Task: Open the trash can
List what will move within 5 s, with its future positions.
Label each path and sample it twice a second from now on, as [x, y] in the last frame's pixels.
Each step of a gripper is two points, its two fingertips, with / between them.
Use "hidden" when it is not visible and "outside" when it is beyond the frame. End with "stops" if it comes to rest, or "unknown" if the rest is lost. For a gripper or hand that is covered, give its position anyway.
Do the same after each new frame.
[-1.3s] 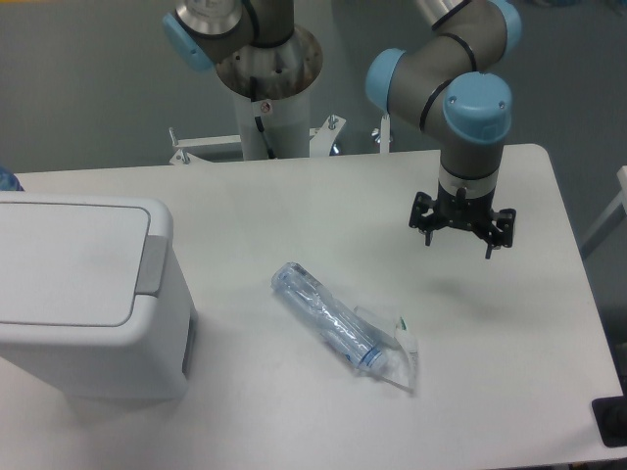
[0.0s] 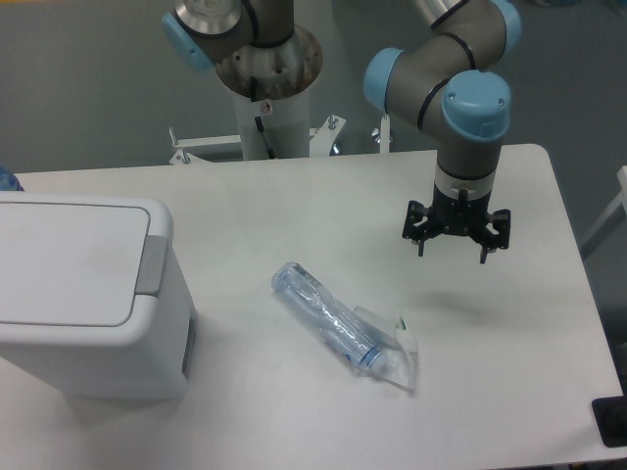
white trash can lid: [67, 263] [67, 263] [67, 263] [67, 263] [67, 263] [67, 263] [67, 263] [67, 263] [13, 216] hidden hidden
gripper: [481, 258]/[424, 252] [461, 272]/[401, 273] [416, 287]/[349, 292] [337, 277]/[264, 276] [281, 270]/[206, 261] [252, 270]/[176, 264] [239, 271]/[163, 264] [237, 276]/[162, 268] [237, 277]/[162, 269] [236, 276]/[161, 268] [314, 270]/[238, 273]

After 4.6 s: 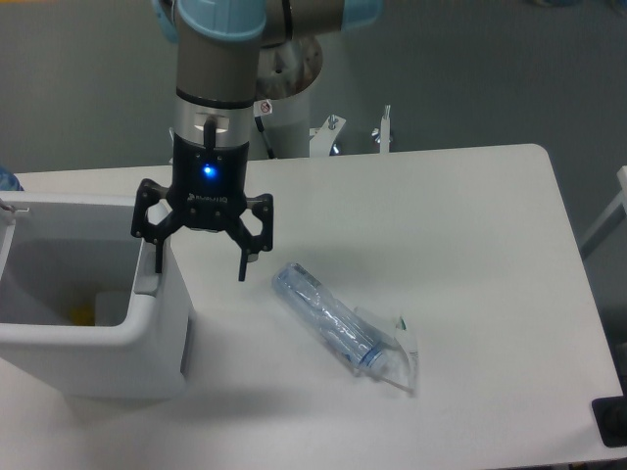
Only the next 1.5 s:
gripper: [237, 276]/[162, 268] [342, 278]/[266, 284] [448, 282]/[379, 295] [520, 257]/[457, 265]

